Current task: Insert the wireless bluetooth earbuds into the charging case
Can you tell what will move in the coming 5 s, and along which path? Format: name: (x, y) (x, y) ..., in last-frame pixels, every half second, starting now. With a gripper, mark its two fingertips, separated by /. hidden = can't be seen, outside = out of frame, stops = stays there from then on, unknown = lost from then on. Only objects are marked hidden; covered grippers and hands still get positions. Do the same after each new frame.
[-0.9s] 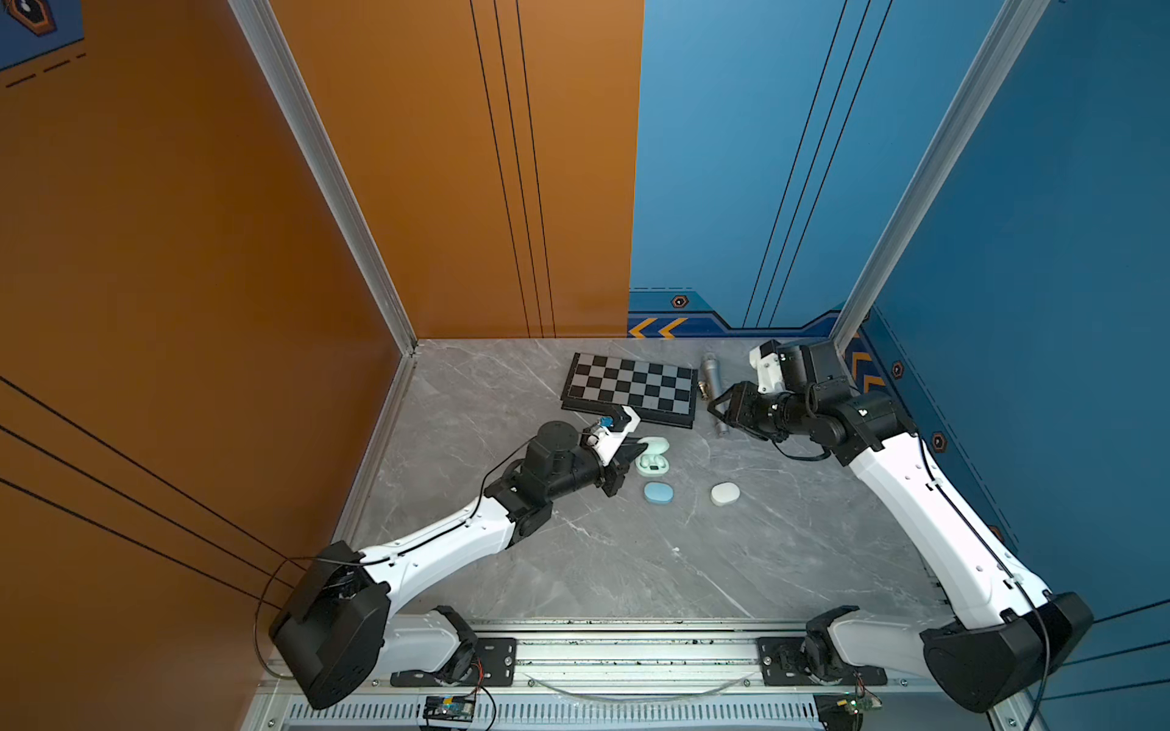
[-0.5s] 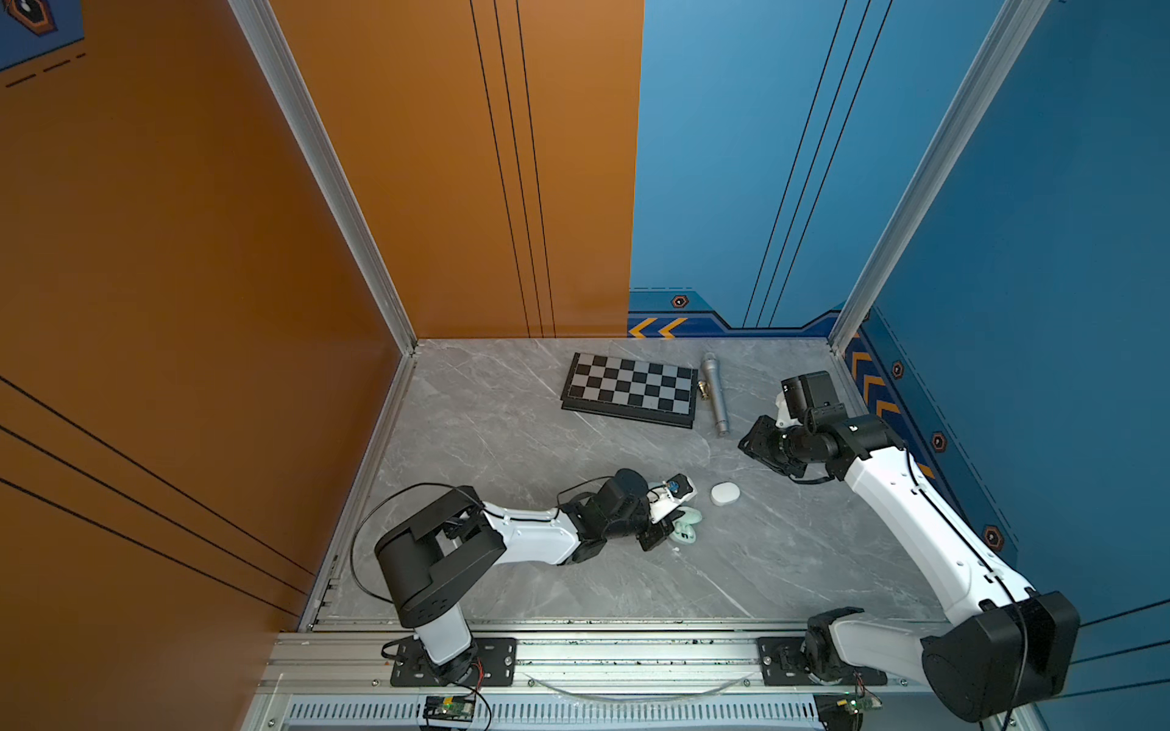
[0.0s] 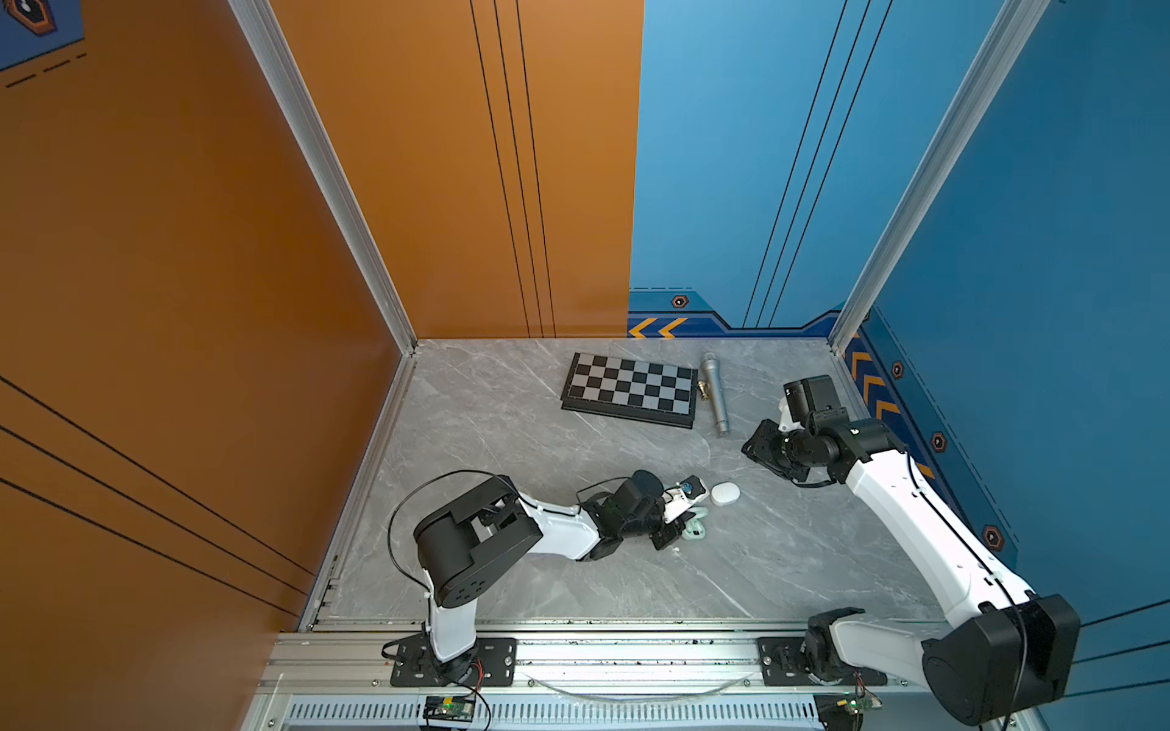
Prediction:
robot's left gripper: (691, 509)/(695, 516) (682, 491)/(697, 519) (591, 441)/(629, 473) (564, 447)/(605, 466) (558, 448)/(600, 465) (555, 446)/(598, 463) (554, 448)/(596, 465) (555, 452)/(597, 470) (545, 440)/(589, 459) (455, 429)/(503, 428) (458, 447)/(501, 444)
robot's right gripper: (744, 449)/(760, 459) (738, 455)/(757, 463) (702, 485)/(722, 480) (708, 525)/(727, 518) (691, 516)/(718, 514) (686, 531)/(713, 534) (690, 526)/(702, 528) (664, 532)/(678, 534) (673, 511)/(694, 509) (753, 425)/(780, 424) (757, 448)/(782, 448)

